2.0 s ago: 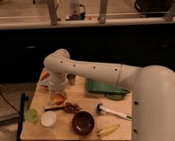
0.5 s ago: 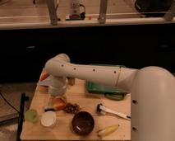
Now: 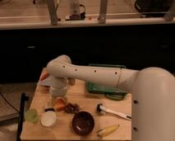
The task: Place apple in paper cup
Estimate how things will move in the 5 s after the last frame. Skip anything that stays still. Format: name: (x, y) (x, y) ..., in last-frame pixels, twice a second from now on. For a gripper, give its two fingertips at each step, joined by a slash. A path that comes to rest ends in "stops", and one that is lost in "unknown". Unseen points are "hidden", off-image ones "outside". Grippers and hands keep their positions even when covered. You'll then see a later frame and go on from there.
red apple: (60, 105) (57, 104) (53, 106) (50, 108) (48, 109) (47, 109) (46, 109) (51, 117) (50, 117) (50, 119) (50, 119)
robot gripper: (53, 109)/(67, 104) (50, 109)/(64, 103) (47, 110)/(60, 105) (44, 112)/(57, 107) (42, 113)/(55, 108) (40, 114)/(54, 108) (39, 114)/(52, 108) (32, 115)/(57, 106) (31, 115)/(58, 106) stops

